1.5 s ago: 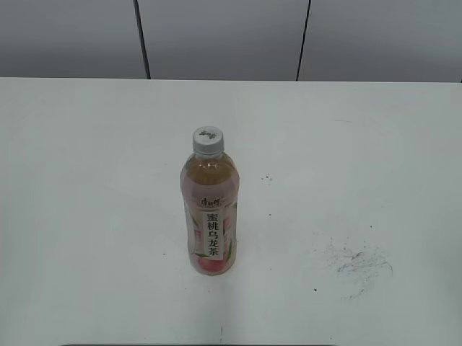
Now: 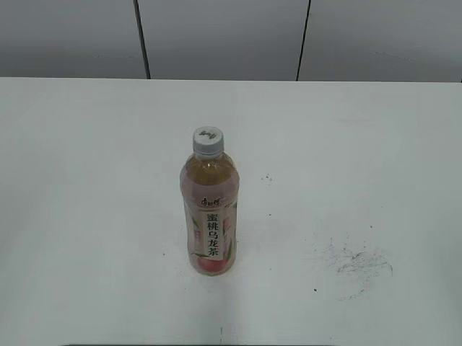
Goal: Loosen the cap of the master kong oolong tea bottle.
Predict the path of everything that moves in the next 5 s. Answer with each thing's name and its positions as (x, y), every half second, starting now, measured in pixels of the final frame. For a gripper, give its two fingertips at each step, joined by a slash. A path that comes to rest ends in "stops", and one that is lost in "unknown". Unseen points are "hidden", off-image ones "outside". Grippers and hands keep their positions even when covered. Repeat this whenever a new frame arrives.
robot's left gripper: outside outside outside (44, 58)/(84, 62) (102, 124)/(133, 147) (151, 146)/(170, 174) (190, 158)/(205, 190) (216, 153)/(231, 184) (225, 166)/(240, 194) (227, 169)/(239, 193) (228, 171)/(239, 195)

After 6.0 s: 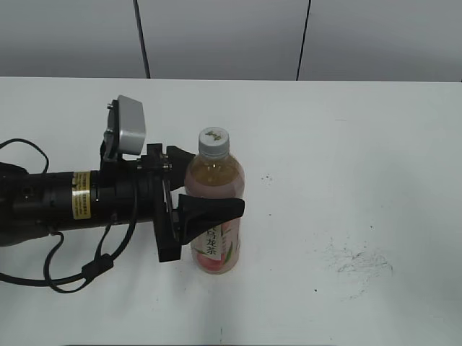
robot's right gripper: outside (366, 82)/(377, 72) (272, 82)/(290, 72) (184, 96)/(222, 82) (185, 105)/(223, 92) (199, 134)/(236, 121) (198, 136)/(234, 125) (202, 143)/(224, 135) (208, 149)/(218, 131) (217, 150)/(208, 130) (220, 148)/(198, 134)

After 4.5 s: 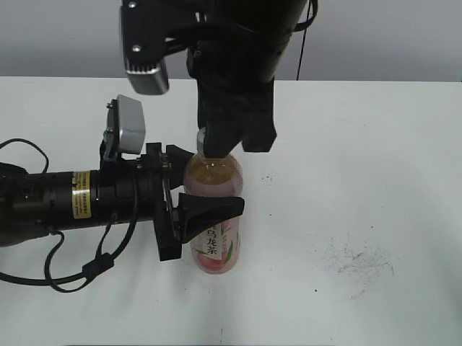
robot's right gripper: (217, 150)/(209, 130) (220, 148)/(197, 134) (195, 161)/(215, 127) (204, 146)/(233, 126) (206, 146)/(222, 132) (217, 150)/(208, 130) (219, 148)/(192, 142) (212, 169)/(179, 134) (192, 159)/(226, 128) (204, 148)/(221, 134) (214, 154)/(207, 133)

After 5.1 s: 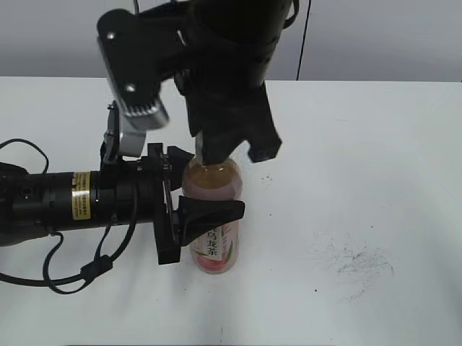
robot's right gripper: (217, 154)/(203, 134) (220, 146)/(193, 144) (220, 161)/(182, 134) (195, 161)/(223, 124) (200, 148)/(224, 132) (208, 153)/(209, 131) (220, 150)/(194, 140) (221, 142)/(194, 146) (222, 144)/(194, 145) (218, 157)/(183, 115) (188, 161)/(217, 125)

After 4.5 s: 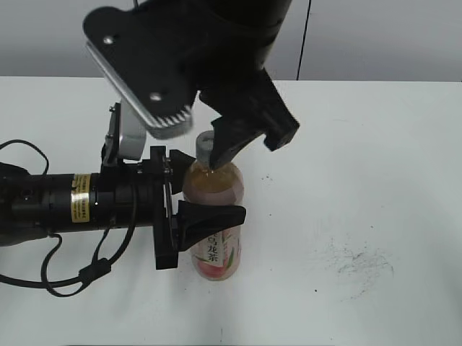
robot's right gripper: (219, 156)/(182, 116) (188, 162)/(215, 125) (196, 156)/(228, 129) (206, 164)/(226, 146) (205, 167)/(226, 145) (200, 163)/(225, 136) (205, 158)/(220, 141) (217, 162)/(208, 141) (227, 150)/(200, 147) (226, 145)/(198, 144) (223, 162)/(199, 116)

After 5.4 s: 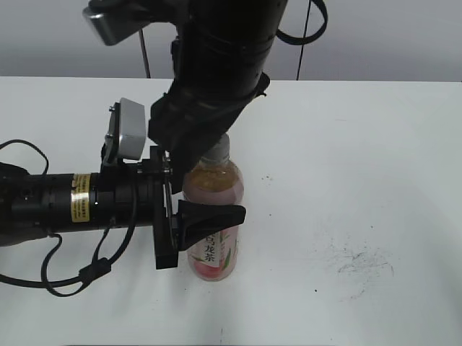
robot's right gripper: (190, 161)/(217, 127) (193, 152)/(225, 128) (201, 162)/(227, 139) (201, 156)/(224, 135) (212, 155)/(217, 134) (225, 150)/(203, 135) (226, 142)/(199, 141) (227, 145)/(199, 136) (214, 166)/(212, 118) (197, 153)/(229, 130) (208, 149)/(223, 132)

